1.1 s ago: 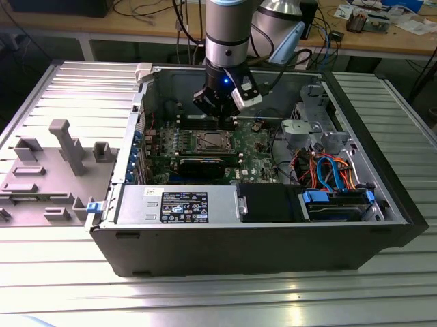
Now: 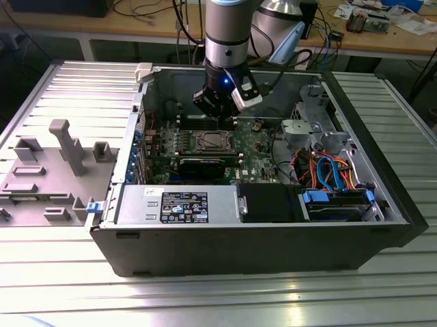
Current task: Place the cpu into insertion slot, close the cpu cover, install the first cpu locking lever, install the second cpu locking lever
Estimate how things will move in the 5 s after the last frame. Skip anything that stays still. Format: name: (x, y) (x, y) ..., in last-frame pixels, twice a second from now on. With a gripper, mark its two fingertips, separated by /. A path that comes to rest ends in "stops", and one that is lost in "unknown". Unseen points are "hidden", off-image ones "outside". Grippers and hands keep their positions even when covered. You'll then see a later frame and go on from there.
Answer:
gripper: (221, 129)/(221, 129) (222, 128)/(221, 128) (222, 129)/(221, 129) (222, 129)/(221, 129) (222, 129)/(221, 129) (222, 130)/(221, 130) (222, 131)/(221, 131) (222, 131)/(221, 131) (222, 131)/(221, 131) (222, 134)/(222, 134) (222, 138)/(221, 138)

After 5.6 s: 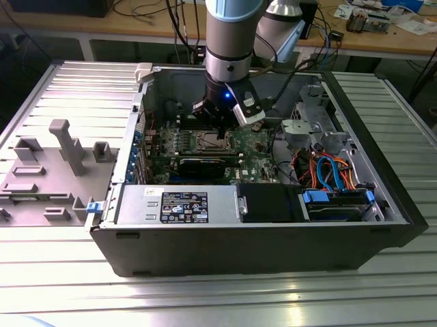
gripper: (221, 139)/(221, 139) (221, 139)/(221, 139) (220, 141)/(219, 141) (217, 143)/(217, 143) (210, 145)/(210, 145) (208, 147)/(207, 147) (205, 148)/(205, 148) stops

